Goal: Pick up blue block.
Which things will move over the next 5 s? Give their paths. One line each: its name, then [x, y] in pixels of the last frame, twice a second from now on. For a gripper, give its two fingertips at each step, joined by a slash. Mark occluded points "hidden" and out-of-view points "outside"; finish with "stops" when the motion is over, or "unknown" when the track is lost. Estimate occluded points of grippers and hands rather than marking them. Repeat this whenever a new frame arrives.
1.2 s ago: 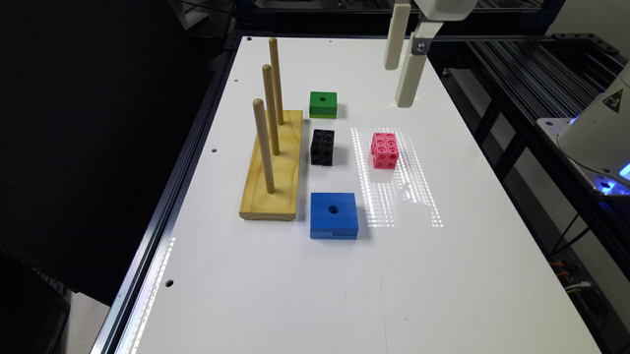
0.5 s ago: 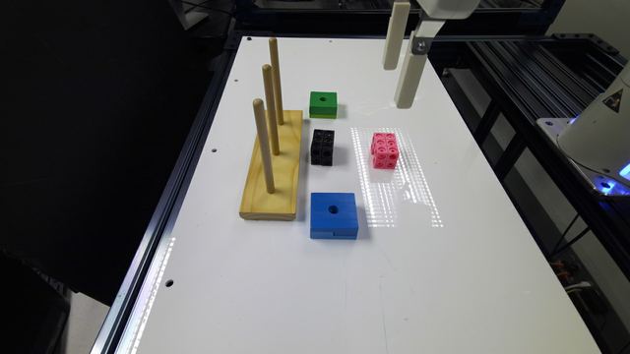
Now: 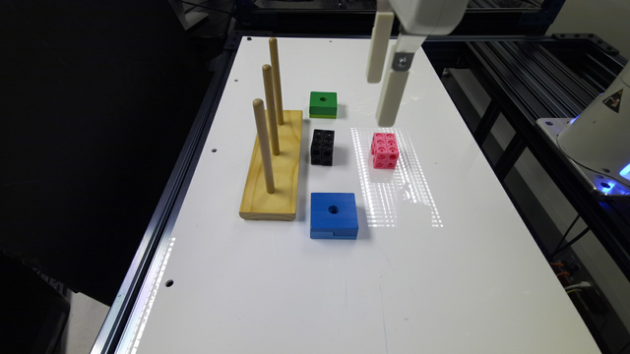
white robot gripper: [385, 124]/[373, 81] [375, 153]/[365, 107] [366, 181]/[358, 132] [363, 200]/[355, 151] [359, 214]/[352, 165] [352, 219]/[346, 171] [344, 222]/[340, 174] [337, 228]/[334, 180] [332, 239]/[331, 191] [329, 242]/[329, 200] [329, 237]/[329, 198]

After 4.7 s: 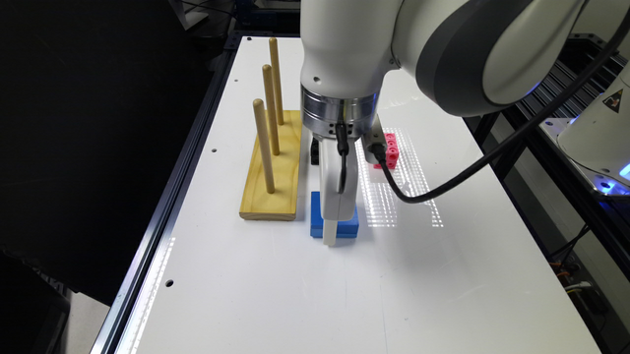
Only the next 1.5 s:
blue block with hole: [335, 214] [334, 206] [334, 197] [334, 190]
white robot gripper: [329, 242]/[329, 204] [329, 233]/[329, 195] [329, 225]/[329, 187] [329, 218]/[329, 180]

